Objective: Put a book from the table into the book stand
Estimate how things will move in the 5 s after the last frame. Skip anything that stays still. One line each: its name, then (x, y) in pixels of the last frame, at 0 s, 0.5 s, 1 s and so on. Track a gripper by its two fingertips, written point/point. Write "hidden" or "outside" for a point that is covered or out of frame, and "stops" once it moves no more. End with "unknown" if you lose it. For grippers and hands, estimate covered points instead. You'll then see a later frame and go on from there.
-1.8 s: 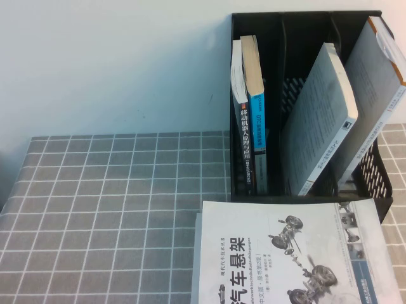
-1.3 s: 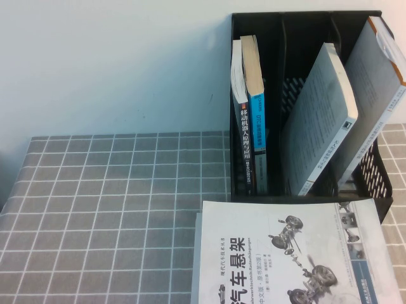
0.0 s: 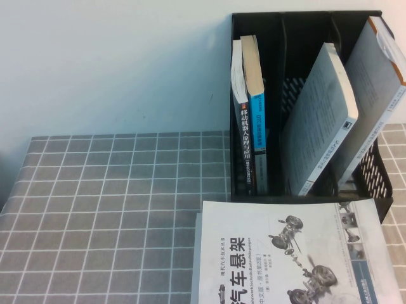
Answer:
white car suspension book: (296, 261) (296, 261) (296, 261) (277, 260) (258, 258) (250, 258) (249, 257) (248, 256) (247, 255) (233, 243) (251, 181)
robot's left gripper: outside (28, 197)/(28, 197) (152, 194)/(152, 194) (172, 188)/(172, 188) (135, 180)/(138, 168) (132, 224)/(144, 201) (163, 263)/(178, 241) (170, 259)/(181, 240) (184, 269)/(189, 263) (171, 248)/(175, 245) (189, 174)/(195, 173)
robot's right gripper: outside outside outside (382, 268)/(382, 268) (349, 265)/(349, 265) (349, 264)/(349, 264) (346, 264)/(346, 264) (346, 263)/(346, 263) (344, 259)/(344, 259) (340, 245)/(340, 245) (357, 177)/(357, 177)

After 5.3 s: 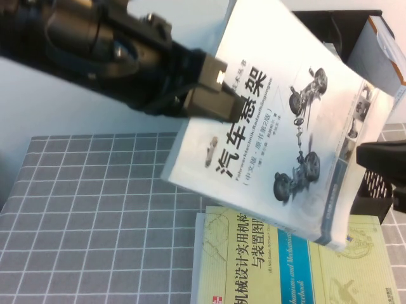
white car suspension book: (279, 126) (265, 78) (259, 67) (277, 85) (285, 96) (288, 96) (308, 93) (310, 84) (299, 70) (287, 56) (273, 68)
pale gray paperback: (318, 122) (318, 122) (319, 122) (330, 122) (337, 123) (337, 124) (332, 128) (329, 128) (327, 125) (325, 123) (325, 123)
robot's left gripper: (221, 108)/(229, 108) (215, 7)/(224, 6) (224, 18)/(232, 14) (262, 49)/(270, 47) (284, 61)/(292, 59) (289, 73)/(298, 72) (318, 62)/(328, 62) (291, 31)/(302, 31) (264, 1)/(275, 1) outside (252, 15)/(262, 12)
robot's right gripper: (364, 149)/(364, 149) (400, 120)/(400, 120) (384, 133)/(384, 133) (392, 131)/(392, 131) (381, 141)/(381, 141) outside (389, 155)/(389, 155) (382, 154)/(382, 154) (385, 140)/(385, 140) outside outside

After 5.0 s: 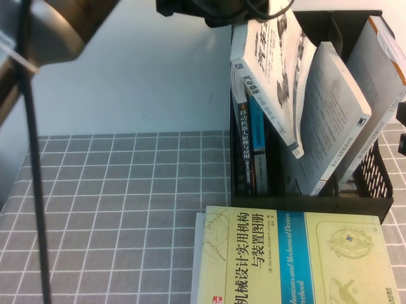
white car suspension book: (273, 68) (281, 111) (301, 120) (317, 116) (326, 114) stops
robot's left gripper: (252, 15)/(262, 12) (277, 75)/(286, 73) (289, 59)/(317, 59) (280, 32)/(286, 33) (187, 16)/(188, 16) (155, 142)/(155, 142) (158, 147)/(159, 147) (165, 140)/(165, 140) (144, 129)/(144, 129) (25, 180)/(25, 180) outside
robot's right gripper: outside (405, 113)/(405, 113) (377, 131)/(377, 131) (357, 210)/(357, 210) outside outside outside outside stops

